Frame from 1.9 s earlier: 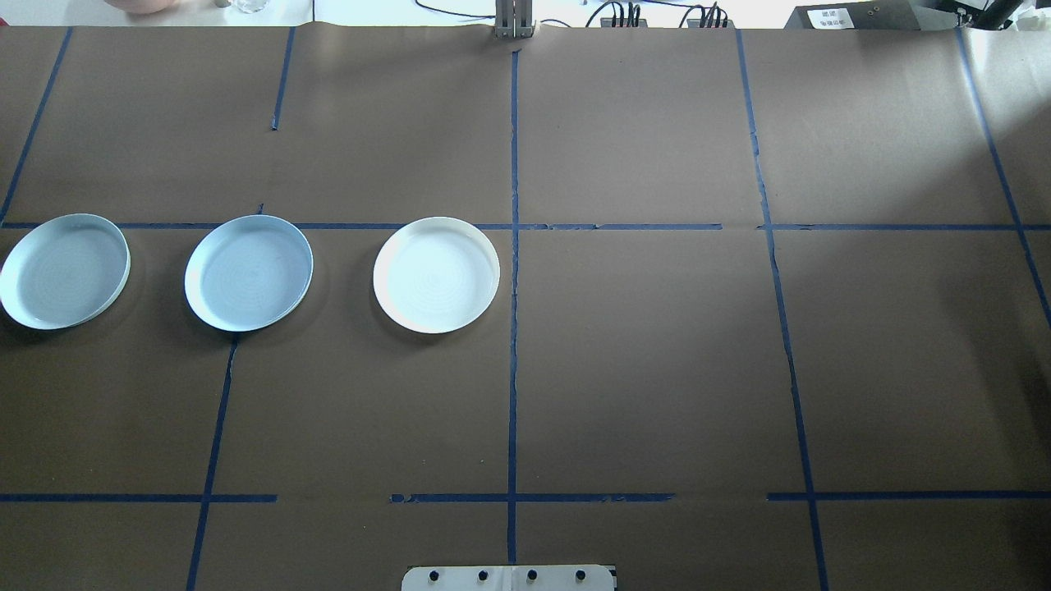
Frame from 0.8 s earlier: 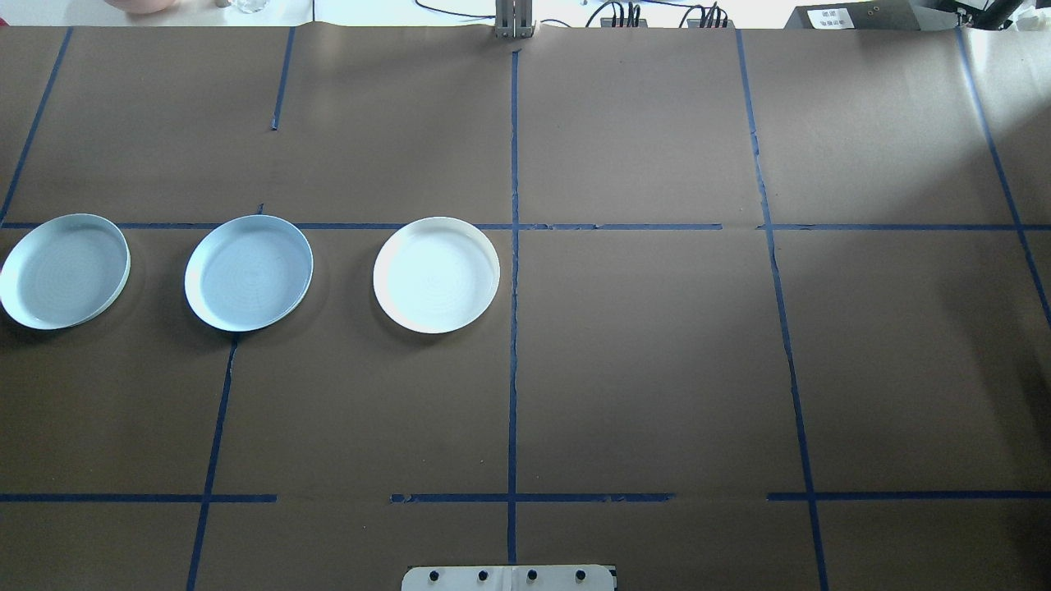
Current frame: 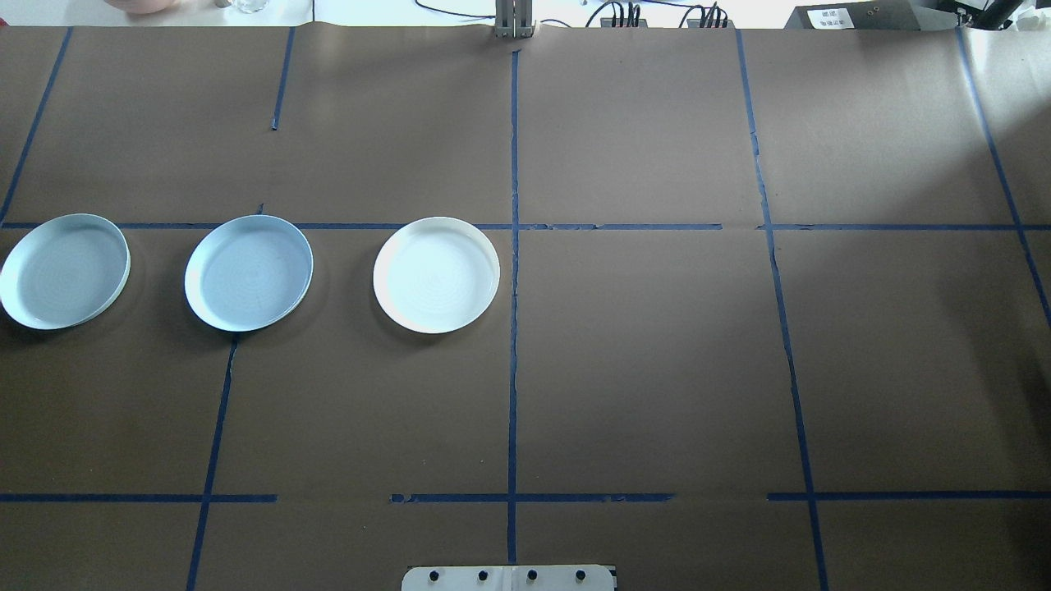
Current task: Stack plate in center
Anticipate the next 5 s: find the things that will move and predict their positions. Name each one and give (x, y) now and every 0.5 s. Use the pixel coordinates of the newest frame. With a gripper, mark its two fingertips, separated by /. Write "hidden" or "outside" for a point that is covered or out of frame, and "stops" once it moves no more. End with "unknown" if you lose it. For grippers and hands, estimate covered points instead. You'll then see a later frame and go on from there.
pale blue-green plate: (64, 271) (64, 271) (64, 271) (64, 271) (64, 271) (64, 271) (64, 271) (64, 271) (72, 259) (76, 230) (110, 223)
robot gripper: outside outside outside outside outside outside (26, 252)/(0, 266) (28, 259)/(4, 269) (22, 250)/(10, 256) (23, 223)/(13, 228) (58, 218)/(49, 223)

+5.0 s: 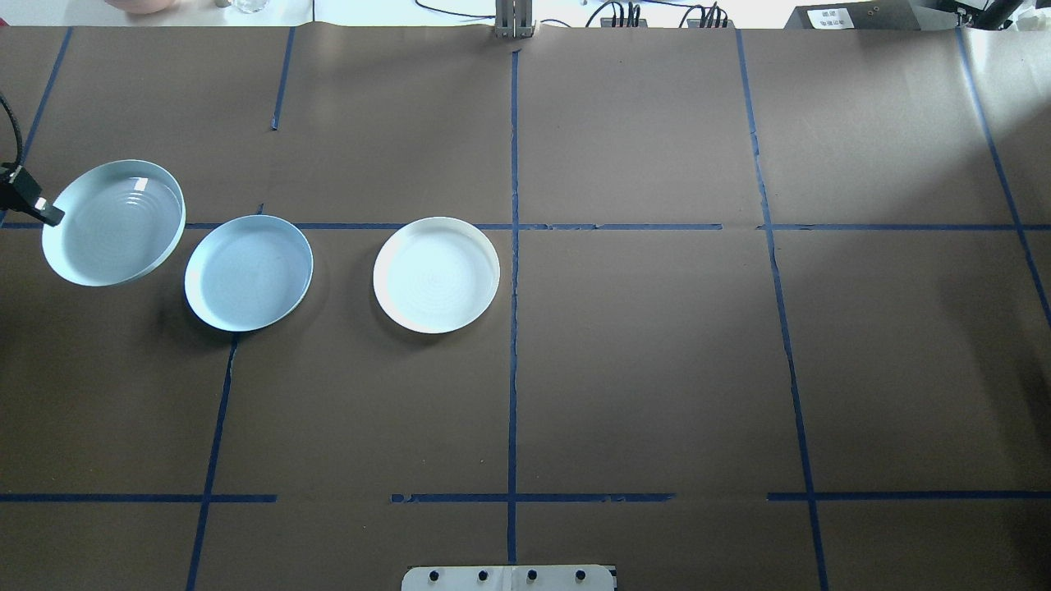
pale blue-green plate: (113, 223) (187, 255) (223, 267) (232, 259) (242, 265) stops
robot gripper: (61, 218)/(53, 223) (135, 249)/(127, 253) (170, 259)/(162, 264) (179, 253)/(171, 258) (181, 250)/(172, 255) (190, 241)/(171, 248) (227, 229)/(188, 239) (310, 230)/(260, 241) (375, 243)/(317, 254) (397, 267)/(341, 279) (399, 283)/(363, 292)

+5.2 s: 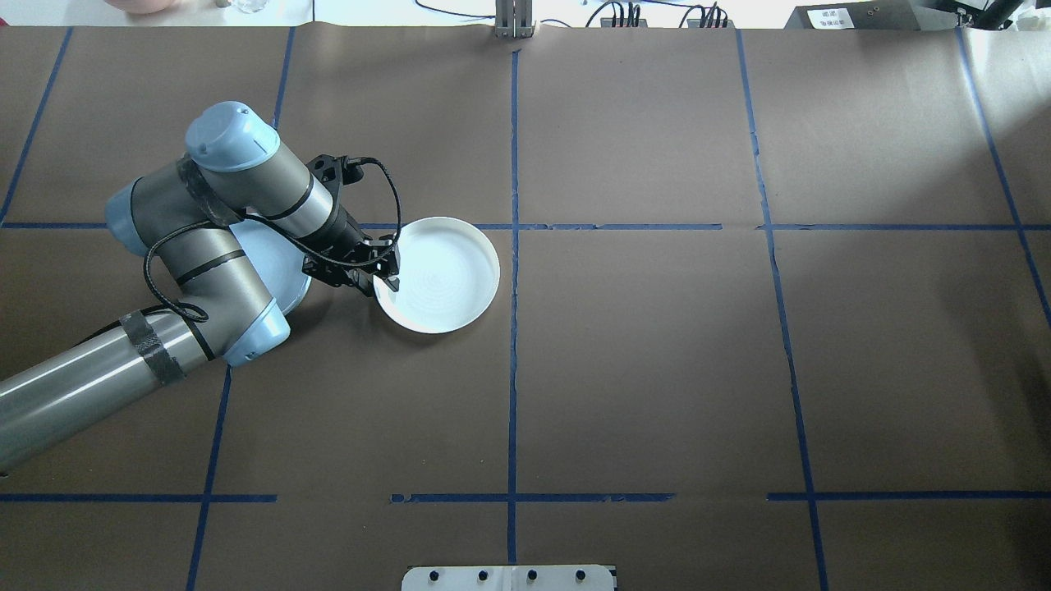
white plate: (435, 274) (440, 276) (370, 225) (276, 222) (242, 239) (237, 250) (244, 253) (245, 257) (243, 260) (245, 267) (246, 271)
robot gripper: (396, 287)/(373, 294) (387, 281)/(376, 286) (312, 234)/(303, 239) (216, 231)/(207, 236) (182, 245)/(174, 250) (177, 256)/(169, 261) (184, 259)/(176, 264) (186, 263)/(178, 268) (185, 263)/(173, 268) (184, 254)/(149, 262) (122, 228)/(72, 238)

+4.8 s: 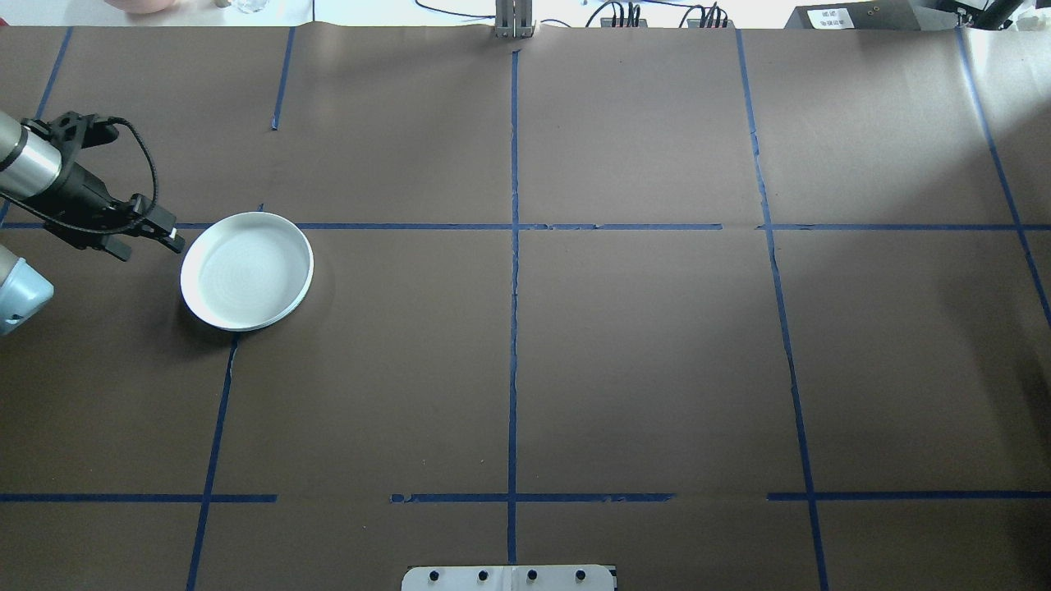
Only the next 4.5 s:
robot gripper: (182, 246)/(128, 256) (56, 209)/(10, 218) outside outside outside outside outside outside outside outside

